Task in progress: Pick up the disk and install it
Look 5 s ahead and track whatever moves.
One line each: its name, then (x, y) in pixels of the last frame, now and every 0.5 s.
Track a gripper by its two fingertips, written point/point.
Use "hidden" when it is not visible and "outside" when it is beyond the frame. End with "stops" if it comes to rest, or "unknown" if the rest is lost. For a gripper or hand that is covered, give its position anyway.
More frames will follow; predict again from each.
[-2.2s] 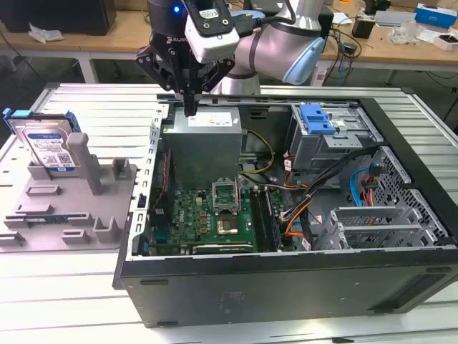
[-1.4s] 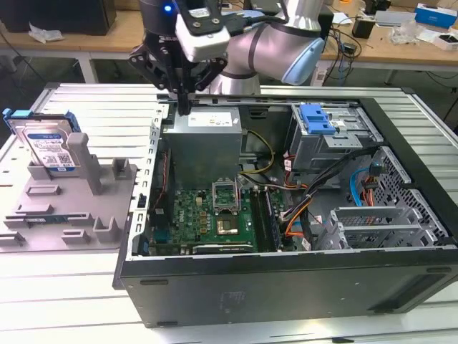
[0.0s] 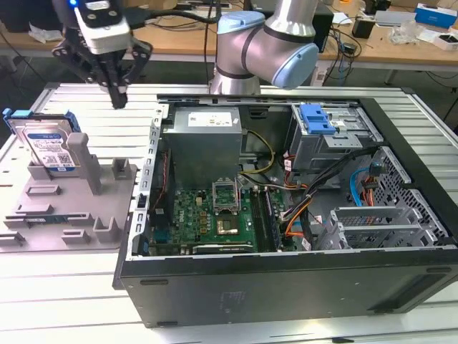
gripper: (118, 105)/(117, 105) (102, 102)/(102, 102) (89, 98)/(89, 98) (76, 95)/(76, 95) (66, 93)/(66, 93) stops

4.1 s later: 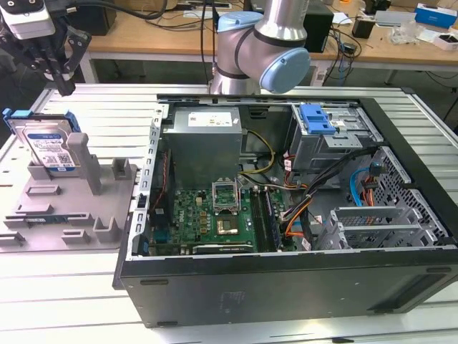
gripper: (66, 92)/(66, 92) (65, 93)/(65, 93) (63, 93)/(62, 93) (61, 93)/(61, 93) (61, 93)/(61, 93) (61, 93)/(60, 94) (69, 90)/(49, 97) (70, 89)/(47, 98) (70, 89)/(47, 99) stops

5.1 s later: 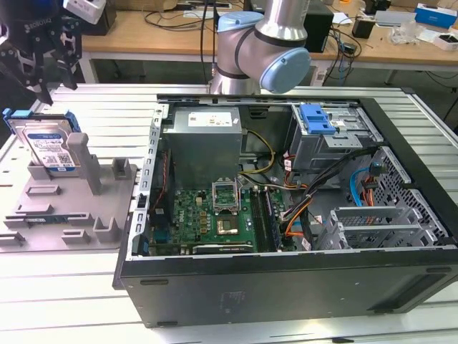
gripper: (68, 89)/(46, 102) (66, 89)/(47, 104) (66, 90)/(49, 105) (67, 91)/(53, 106) (67, 90)/(54, 105) (72, 89)/(60, 104) (72, 89)/(60, 104) (68, 88)/(57, 103) (54, 87)/(41, 101) (43, 87)/(30, 102) (36, 88)/(23, 103)

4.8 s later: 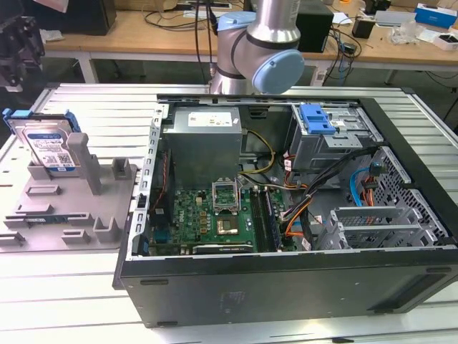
gripper: (38, 88)/(25, 103) (33, 89)/(20, 104) (31, 91)/(19, 106) (29, 93)/(18, 109) (29, 96)/(18, 111) (30, 98)/(19, 114) (29, 100)/(18, 116) (28, 102)/(18, 117) (29, 105)/(18, 121) (29, 107)/(18, 122) (30, 109)/(20, 125)

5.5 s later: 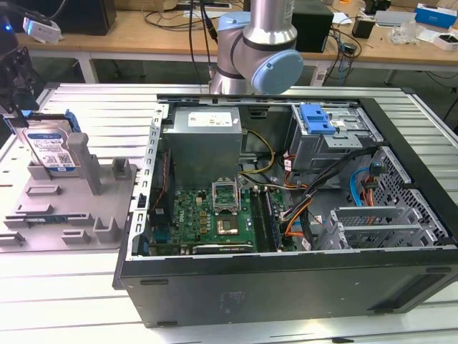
gripper: (30, 111)/(20, 127) (31, 113)/(21, 128) (31, 114)/(21, 130) (32, 116)/(22, 132) (33, 118)/(23, 134) (33, 121)/(25, 134) stops

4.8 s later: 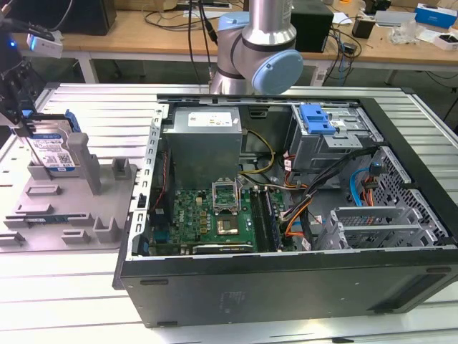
hard disk in blue caddy: (49, 144) (49, 144) (49, 143) (49, 143) (49, 143) (49, 143) (49, 141) (48, 138) (46, 132) (44, 124) (42, 116)
gripper: (33, 123)/(25, 136) (33, 124)/(25, 136) (32, 126)/(26, 135) (32, 126)/(26, 135) (32, 126)/(26, 135) (32, 126)/(26, 135) (31, 124)/(25, 133) (28, 118)/(22, 128) (27, 112)/(21, 121) (24, 102)/(18, 111) (21, 92)/(14, 101)

